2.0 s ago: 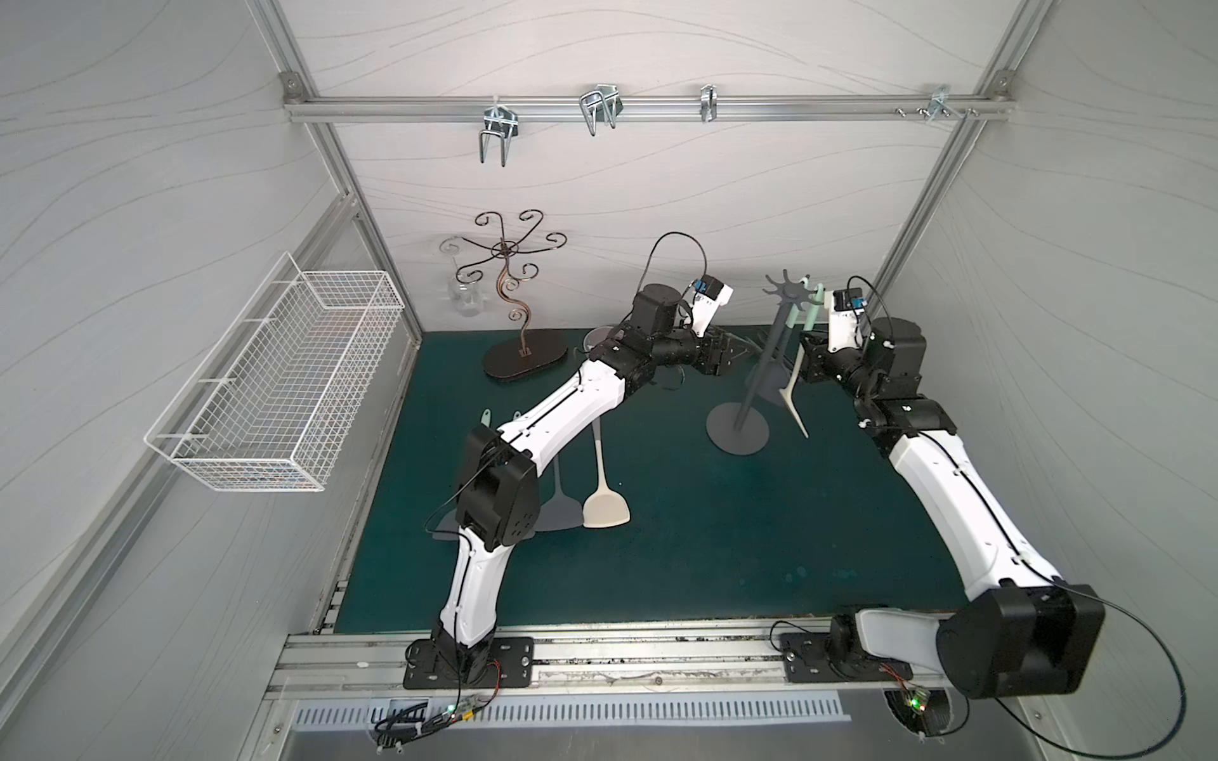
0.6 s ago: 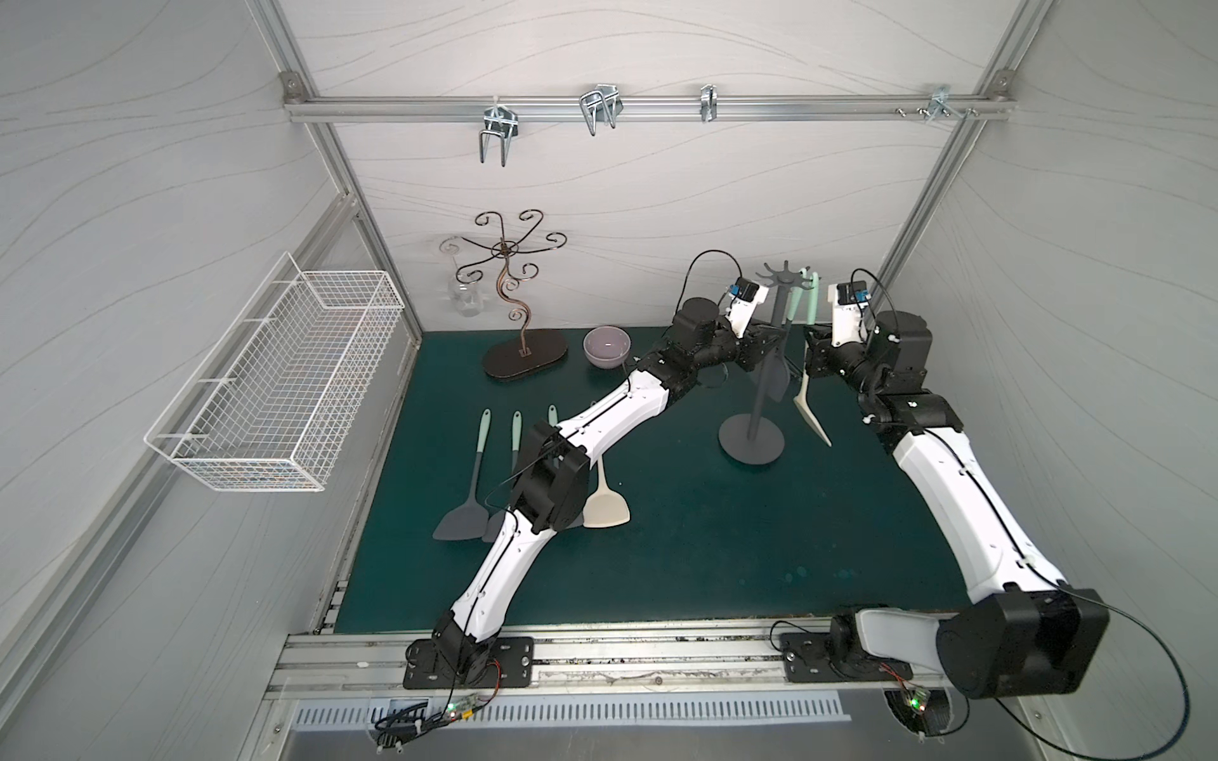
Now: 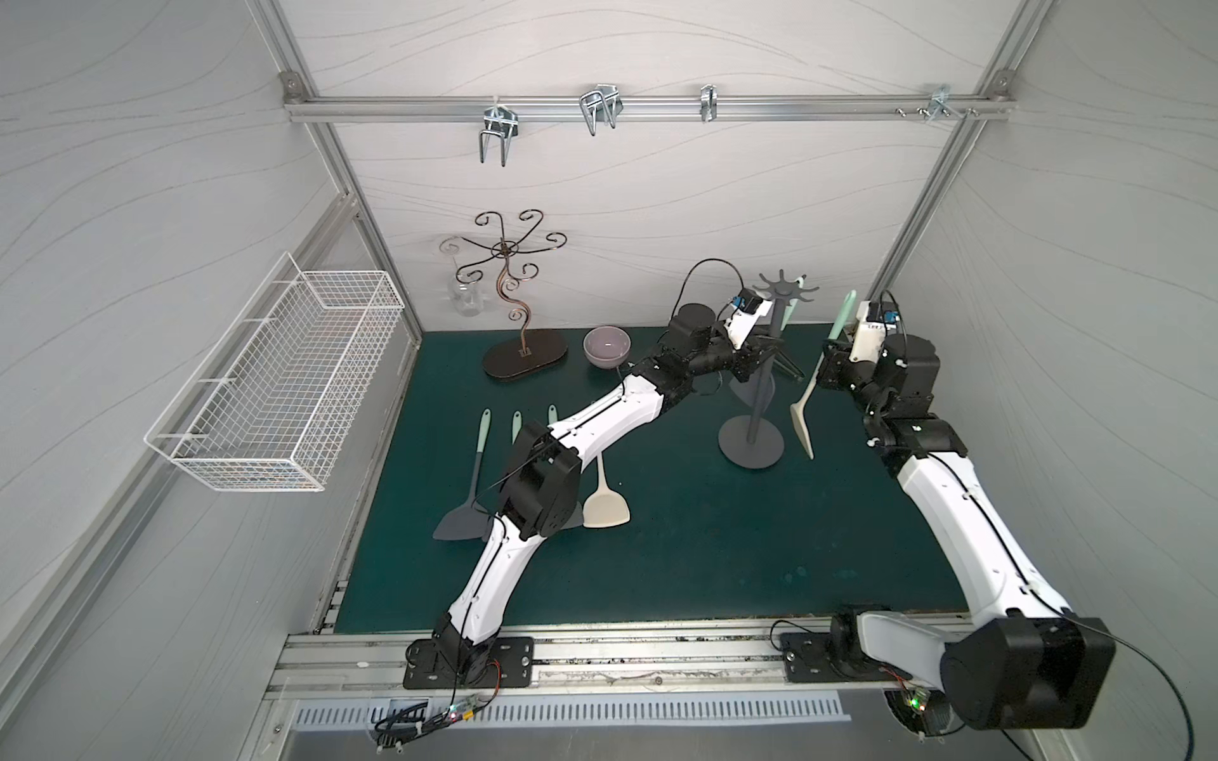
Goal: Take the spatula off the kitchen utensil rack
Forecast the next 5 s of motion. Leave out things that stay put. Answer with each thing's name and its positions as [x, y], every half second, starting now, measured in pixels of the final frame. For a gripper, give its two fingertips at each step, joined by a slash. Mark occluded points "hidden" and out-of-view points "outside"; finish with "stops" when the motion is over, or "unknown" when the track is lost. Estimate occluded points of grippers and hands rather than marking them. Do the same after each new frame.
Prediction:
cream spatula with mint handle: [814, 377] [837, 369] [797, 427] [723, 468] [699, 452] [668, 431] [644, 416] [633, 411] [632, 417] [646, 423] [647, 435]
grey spatula with mint handle: [769, 354] [792, 363] stops
left gripper: [778, 352]/[771, 341] [784, 373]/[778, 361] [719, 423]/[718, 409] [678, 487]/[683, 468] [684, 479]/[685, 463] [670, 459]/[668, 446] [647, 439]/[645, 428] [637, 434]/[635, 422] [636, 437]/[634, 424] [581, 444]/[579, 423] [557, 450]/[555, 427]
right gripper: [822, 354]/[828, 342] [845, 342]/[851, 331] [805, 401]/[811, 390] [721, 439]/[731, 432] [701, 423]/[709, 414] [700, 422]/[697, 405] [673, 470]/[675, 454] [646, 487]/[655, 477] [648, 483]/[657, 472] [634, 448]/[643, 438] [614, 444]/[622, 434]

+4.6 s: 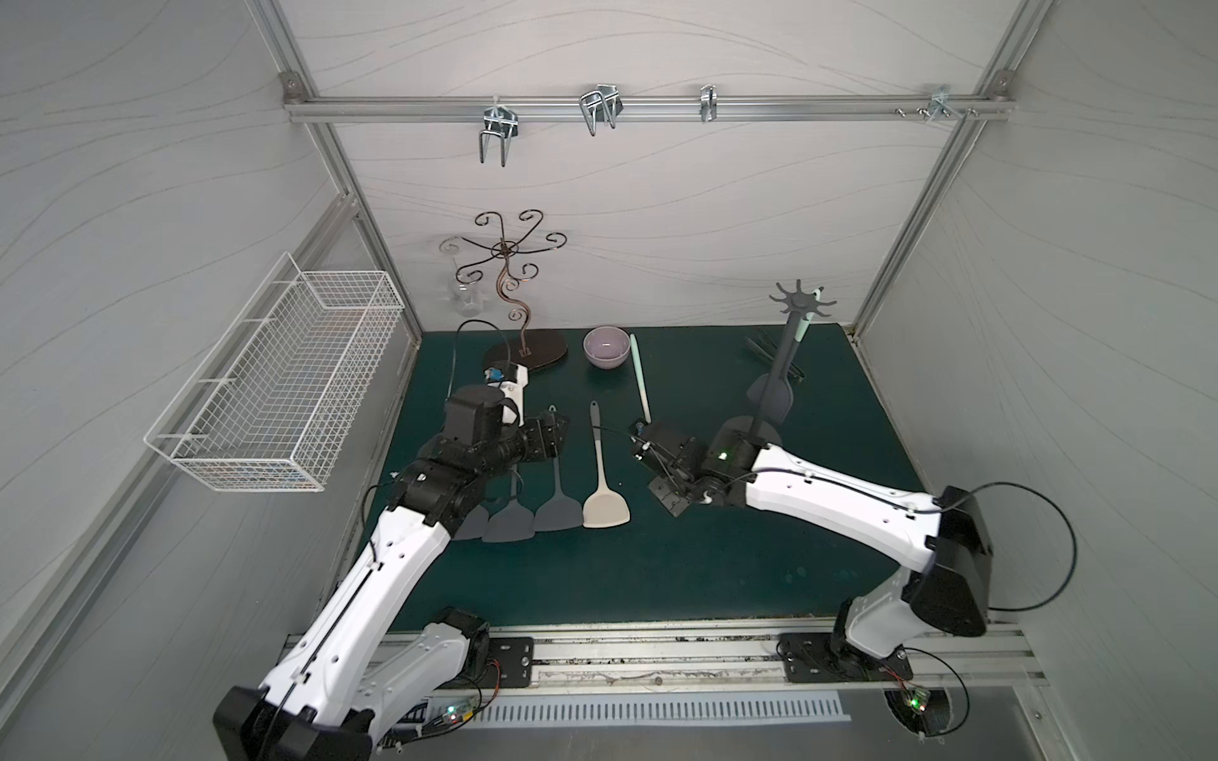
cream spatula with mint handle: [649, 424] [647, 438] [645, 452] [643, 463] stops
left gripper: [567, 445]/[565, 422] [554, 452]/[552, 428] [541, 458]/[539, 434] [531, 463]/[530, 438] [534, 465]/[532, 440] [547, 465]/[546, 441] [579, 463]/[577, 441] [633, 442]/[631, 422] [702, 408]/[700, 389] [770, 374]/[768, 357] [791, 362]/[786, 348]
right gripper: [630, 439]/[639, 430] [609, 445]/[618, 435] [589, 451]/[597, 440] [579, 448]/[589, 436] [599, 415]/[610, 401] [644, 395]/[653, 379] [726, 393]/[730, 375] [767, 387]/[769, 367] [779, 378]/[783, 357] [791, 369]/[797, 346] [793, 358]/[799, 341]

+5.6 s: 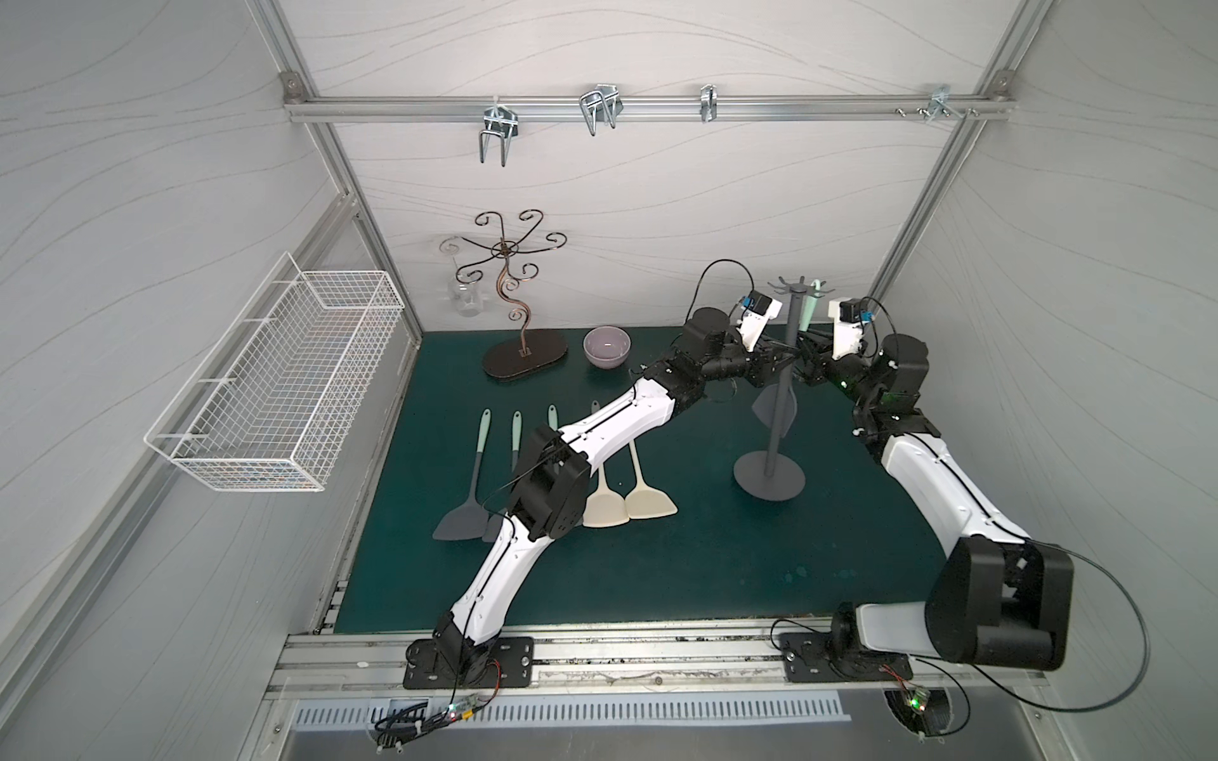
grey spatula with mint handle: [788, 369] [801, 365] [841, 350] [890, 344] [907, 346] [839, 378] [777, 405] [741, 415] [708, 421] [667, 425] [675, 435]
left gripper: [797, 360]/[790, 348] [799, 360]/[792, 348] [797, 361]/[792, 350] [797, 393]/[790, 382] [765, 410]/[771, 393] [711, 432]/[719, 415] [672, 451]/[681, 434] [694, 462]/[699, 448] [688, 464]/[691, 451] [657, 459]/[659, 448] [668, 468]/[671, 456]
right gripper: [795, 344]/[803, 335] [807, 342]/[813, 333] [847, 327]/[855, 318] [898, 324]/[907, 313] [924, 313]/[935, 300] [853, 334]/[861, 322] [787, 352]/[792, 341] [743, 360]/[748, 350] [729, 369]/[737, 357] [738, 380]/[751, 362] [739, 392]/[757, 371]

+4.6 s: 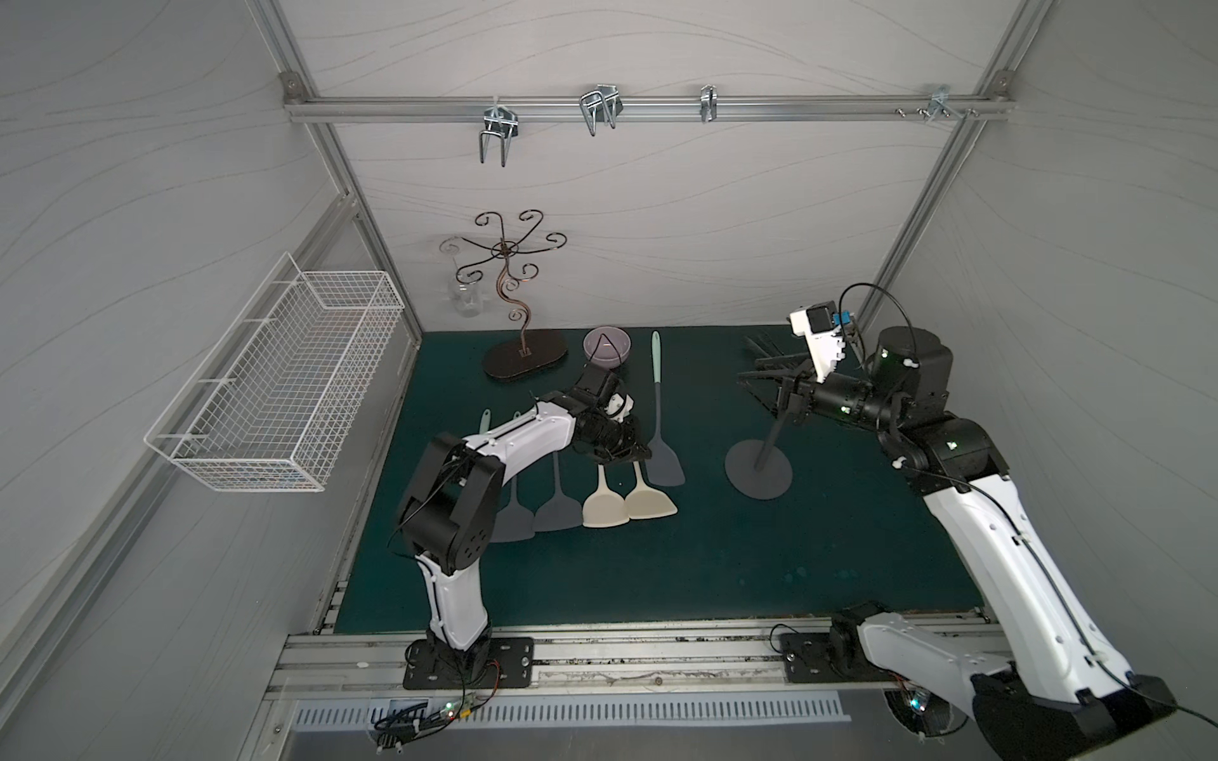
grey spatula with mint handle: [658, 426] [679, 438] [678, 443] [678, 448] stops
left gripper: [651, 459]/[653, 447] [672, 470]/[676, 459] [675, 477]/[679, 467] [674, 483]/[681, 473] [664, 481]/[673, 470] [648, 478]/[661, 465] [616, 432]/[626, 413] [549, 439]/[546, 414] [500, 443]/[496, 422] [492, 446]/[487, 426] [501, 439]/[496, 420]
right gripper: [740, 382]/[754, 363] [738, 394]/[757, 373] [740, 394]/[759, 373] [740, 394]/[759, 373] [741, 394]/[760, 373] [742, 394]/[761, 373] [771, 415]/[785, 401] [793, 474]/[804, 457] [787, 462]/[796, 445] [772, 458]/[781, 441] [771, 453]/[780, 436]

